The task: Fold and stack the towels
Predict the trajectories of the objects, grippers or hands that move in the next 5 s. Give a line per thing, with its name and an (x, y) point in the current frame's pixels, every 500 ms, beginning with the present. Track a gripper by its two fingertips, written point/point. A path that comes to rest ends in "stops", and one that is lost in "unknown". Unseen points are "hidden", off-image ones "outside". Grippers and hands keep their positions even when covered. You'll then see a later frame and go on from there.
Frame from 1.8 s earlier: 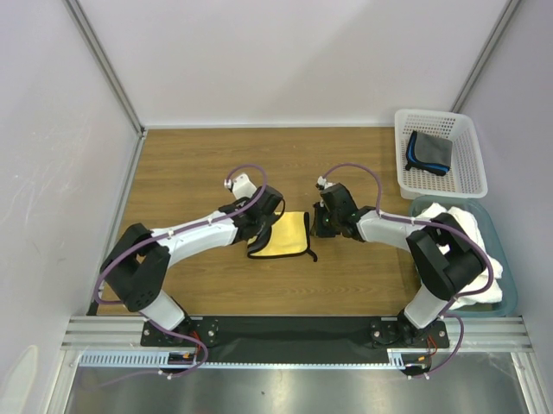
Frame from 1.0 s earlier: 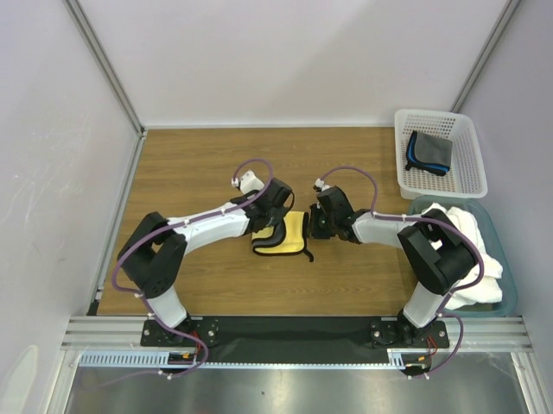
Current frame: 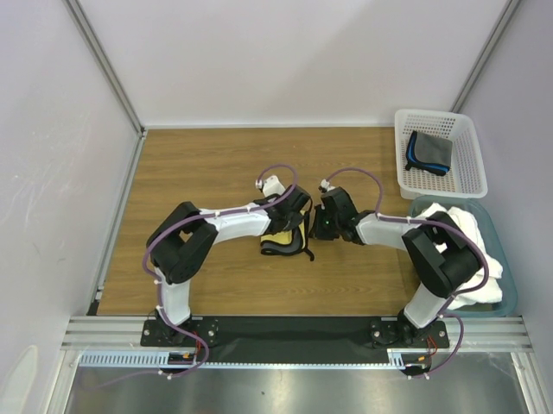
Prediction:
yellow cloth with black trim: (284, 231) (286, 230) (286, 230) (286, 230) (287, 230) (287, 230) (287, 230) (287, 230) (280, 230) (293, 217) (339, 174)
robot's left gripper: (297, 219)/(297, 219) (289, 207)/(307, 200) (261, 217)/(265, 216) (281, 222)/(282, 222) (278, 231)/(278, 231) (269, 217)/(284, 216) (252, 223)/(274, 221) (234, 232)/(260, 227) (232, 237)/(257, 231) (230, 238)/(254, 231) (225, 238)/(250, 230)
robot's right gripper: (310, 235)/(310, 235) (315, 229)/(315, 229) (298, 219)/(298, 219) (296, 214)/(296, 214) (309, 216)/(309, 216) (307, 211)/(315, 212) (301, 232)/(322, 235) (298, 230)/(315, 234) (298, 229)/(301, 230) (310, 214)/(310, 214) (346, 167)/(346, 167)

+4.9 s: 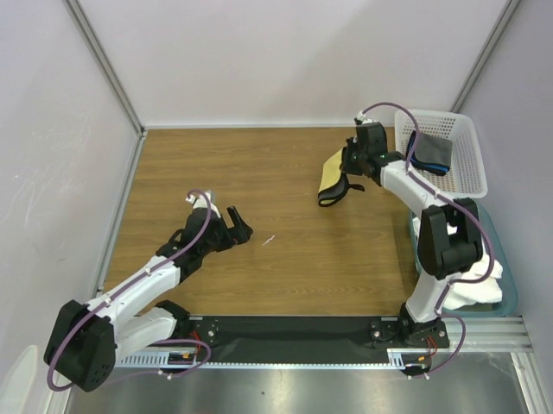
yellow cloth with black trim: (334, 177) (371, 154) (399, 144) (418, 146) (424, 148) (423, 148) (426, 152) (427, 159) stops
robot's left gripper: (226, 237)/(250, 230) (225, 239)/(250, 230) (230, 231)/(254, 221) (231, 229)/(255, 220) (231, 231)/(256, 221) (231, 232)/(256, 222) (231, 232)/(256, 222) (228, 211)/(254, 204) (210, 186)/(237, 180) (193, 198)/(221, 191) (193, 200)/(222, 194)
robot's right gripper: (342, 167)/(342, 167) (371, 143)/(371, 143) (410, 130)/(410, 130) (443, 130)/(443, 130) (432, 136)/(432, 136) (432, 138)/(432, 138) (433, 137)/(454, 139) (434, 116)/(465, 121) (431, 121)/(464, 130) (408, 177)/(434, 188) (409, 209)/(430, 228)

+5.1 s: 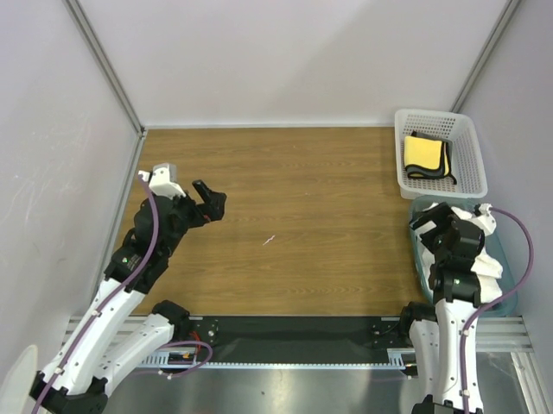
large white towel: (456, 257) (456, 257) (456, 257) (457, 255) (452, 225) (425, 167) (323, 169) (253, 172) (264, 172) (271, 167) (278, 160)
robot's left gripper: (195, 200)/(223, 194) (197, 201)/(226, 195) (187, 199)/(216, 191) (190, 201)/(218, 193) (187, 200)/(214, 192) (188, 199)/(215, 191) (190, 198)/(217, 191) (206, 196)/(230, 194) (228, 199)/(244, 197) (245, 202)/(255, 201) (260, 184)/(260, 184)
robot's right gripper: (417, 214)/(437, 235) (446, 227)/(462, 255) (444, 232)/(458, 259) (453, 243)/(453, 243) (485, 202)/(485, 202) (436, 100)/(436, 100) (265, 121)/(265, 121) (267, 120)/(267, 120) (277, 130)/(277, 130) (289, 124)/(289, 124) (297, 120)/(298, 120)

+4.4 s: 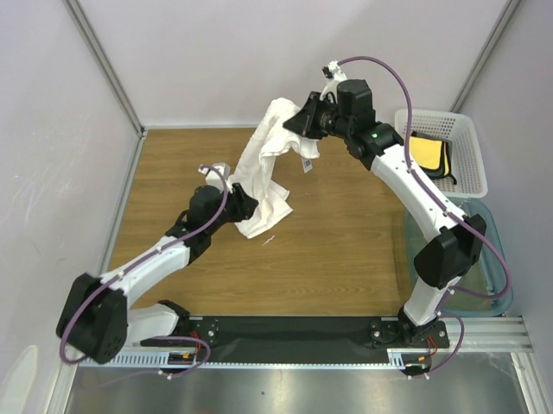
large white towel: (269, 169) (276, 162) (279, 165) (276, 197) (281, 217) (284, 209) stops
robot's left gripper: (246, 202)/(257, 201) (259, 186)/(260, 186) (220, 113)/(220, 113) (236, 176)/(236, 176) (264, 181)/(264, 181) (250, 157)/(264, 159) (207, 197)/(231, 190) (191, 239)/(211, 220) (185, 251)/(204, 229) (186, 255)/(204, 233) (190, 268)/(205, 246)
robot's right gripper: (287, 125)/(287, 125) (294, 120)/(294, 120) (338, 113)/(338, 113) (350, 174)/(350, 174) (352, 198)/(356, 200) (345, 173)/(368, 178) (341, 211)/(361, 219) (341, 228)/(356, 238) (341, 228)/(349, 235) (341, 233)/(347, 238) (348, 226)/(348, 226)

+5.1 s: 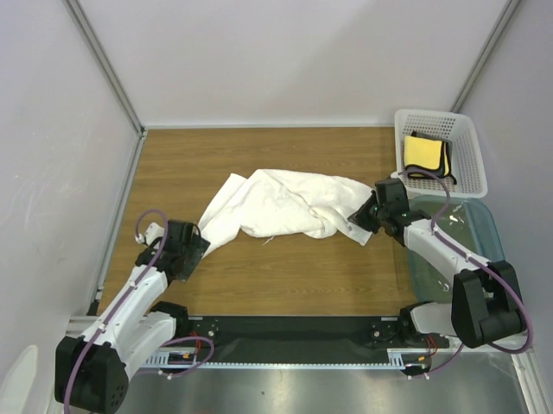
large white towel: (285, 207) (285, 207) (285, 207) (285, 207) (285, 207) (285, 207) (252, 205) (242, 234) (257, 218) (263, 187) (264, 206)
robot's left gripper: (191, 268)/(205, 246) (187, 260)/(198, 237) (188, 268)/(192, 243) (190, 262)/(191, 238) (190, 249)/(190, 249) (150, 207)/(150, 207) (53, 185)/(53, 185) (47, 179)/(47, 179) (119, 169)/(119, 169) (99, 154)/(99, 154) (65, 180)/(65, 180)
robot's right gripper: (350, 218)/(350, 218) (354, 213)/(354, 213) (354, 211)/(354, 211) (355, 211)/(355, 211) (356, 211)/(356, 211) (370, 171)/(370, 171) (397, 138)/(397, 138) (399, 153)/(399, 153) (378, 161)/(378, 161) (403, 132)/(403, 132) (425, 153)/(425, 153)

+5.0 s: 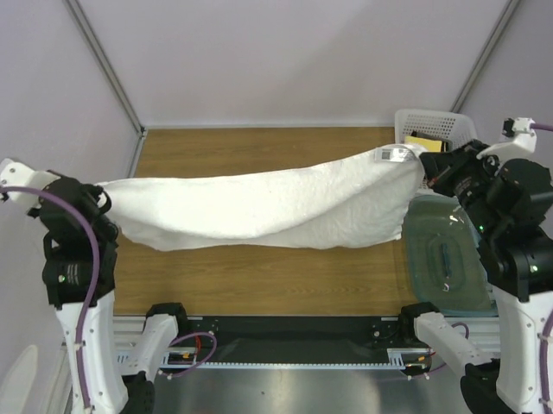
large white towel: (264, 206) (264, 237) (265, 236) (265, 222) (265, 212) (262, 208) stops
robot's left gripper: (65, 180)/(65, 180) (108, 179)/(108, 179) (137, 181)/(137, 181) (144, 171)/(144, 171) (145, 158)/(145, 158) (135, 149)/(155, 137) (127, 134)/(152, 116) (162, 198)/(185, 179) (168, 217)/(190, 198) (175, 222)/(197, 203) (185, 217)/(209, 201)
robot's right gripper: (425, 153)/(425, 153) (396, 188)/(396, 188) (374, 169)/(374, 169) (365, 154)/(365, 154) (365, 154)/(365, 154) (355, 135)/(375, 145) (354, 120)/(377, 130) (354, 175)/(379, 185) (365, 213)/(385, 230) (375, 241)/(393, 259) (377, 248)/(389, 260)

